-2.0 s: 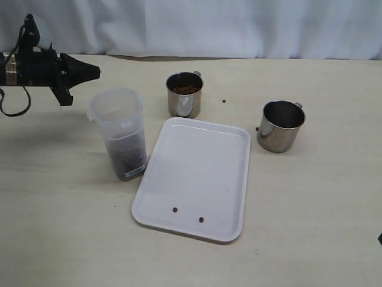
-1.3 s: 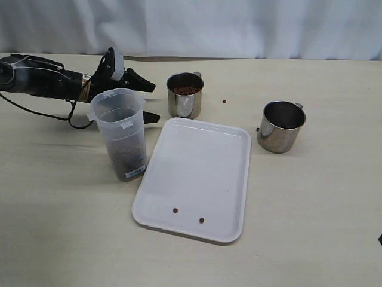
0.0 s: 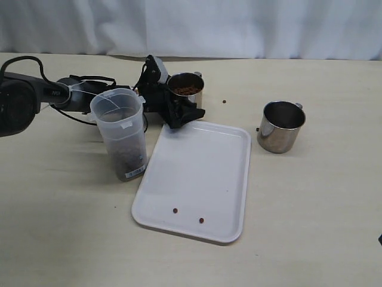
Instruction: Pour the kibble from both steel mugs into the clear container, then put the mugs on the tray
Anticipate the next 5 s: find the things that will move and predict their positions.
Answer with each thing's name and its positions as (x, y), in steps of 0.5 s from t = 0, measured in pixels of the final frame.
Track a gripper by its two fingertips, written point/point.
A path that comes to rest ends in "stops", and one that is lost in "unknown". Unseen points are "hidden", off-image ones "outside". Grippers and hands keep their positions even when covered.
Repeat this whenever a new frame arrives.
steel mug: (186, 95) (187, 94) (167, 82) (137, 71) (105, 60) (71, 42) (41, 35) (55, 63) (64, 67) (72, 66) (82, 64)
robot's left gripper: (194, 91)/(204, 111) (196, 87)/(206, 103) (184, 79)/(193, 95) (138, 64)/(146, 75) (116, 47)/(124, 57) (87, 24)/(96, 38) (54, 22)/(73, 47) (67, 53)/(86, 85) (69, 51)/(83, 87) (93, 43)/(104, 82) (85, 37)/(96, 76)

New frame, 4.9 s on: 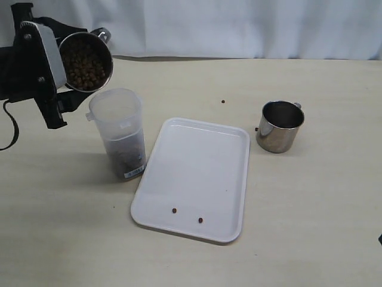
steel mug: (81, 65) (87, 64) (90, 64) (93, 62) (96, 61) (98, 62) (99, 60) (100, 58) (100, 53) (101, 50) (102, 47)
robot's left gripper: (87, 40)/(97, 79) (94, 41)/(103, 79) (99, 37)/(104, 75) (101, 31)/(105, 69) (108, 37)/(111, 73) (110, 37)/(110, 71) (112, 36)/(111, 69) (113, 35)/(111, 67) (115, 33)/(111, 63) (115, 29)/(112, 59) (118, 28)/(112, 54)

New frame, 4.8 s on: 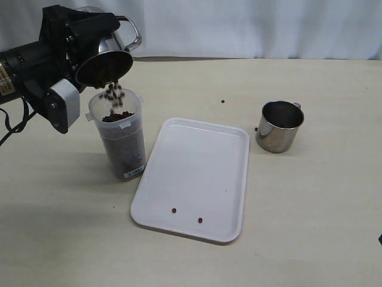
steel mug: (102, 48) (103, 47) (103, 50) (101, 54) (99, 55) (95, 52) (100, 56) (97, 49) (93, 30) (96, 34) (101, 47)
robot's left gripper: (117, 28)/(113, 55) (118, 29)/(112, 53) (122, 39)/(114, 60) (123, 35)/(115, 53) (124, 47)/(115, 57) (119, 41)/(109, 53) (118, 40)/(110, 54) (113, 33)/(106, 50) outside/(114, 32) outside/(115, 30) (124, 46)/(115, 60)

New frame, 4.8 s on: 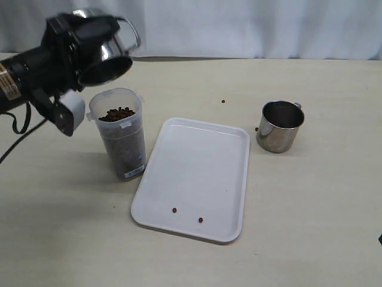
steel mug: (101, 47) hidden hidden hidden (136, 26) (199, 60) (264, 98) (237, 105) (227, 108) (227, 118) (227, 128)
robot's left gripper: (119, 33)/(112, 55) (117, 31)/(110, 48) (100, 0)/(109, 35) outside/(107, 3) (164, 17)/(173, 46) (207, 38)/(211, 68) (275, 88)/(290, 117) (239, 95)/(265, 116) (226, 101)/(252, 117) (225, 108)/(250, 124) (223, 122)/(247, 138)

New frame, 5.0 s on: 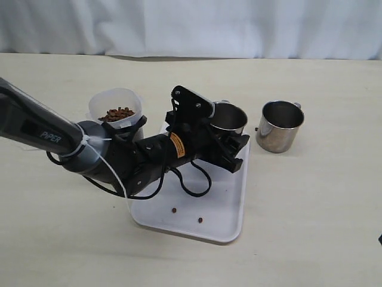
steel mug: (227, 128) (227, 129) (227, 130) (227, 132) (227, 134) (225, 139) (223, 142) stops
robot's left gripper: (223, 122)/(247, 138) (214, 116)/(237, 131) (223, 115)/(246, 132) (225, 124)/(246, 142) (226, 126)/(246, 145) (224, 124)/(248, 146) (229, 112)/(253, 136) (228, 87)/(255, 112) (218, 63)/(232, 75) (139, 55)/(143, 58) (45, 149)/(49, 153)

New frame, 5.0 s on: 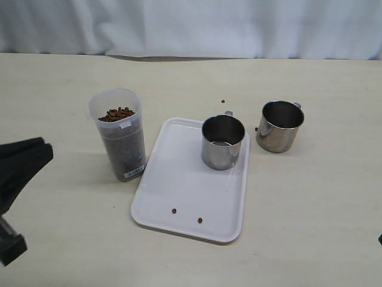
robot's left gripper: (45, 149)/(49, 153) (31, 180)/(31, 180) (21, 173)/(21, 173) outside outside outside outside outside outside stops
robot's right gripper: outside outside outside outside outside outside outside outside outside outside (332, 115)/(372, 112)

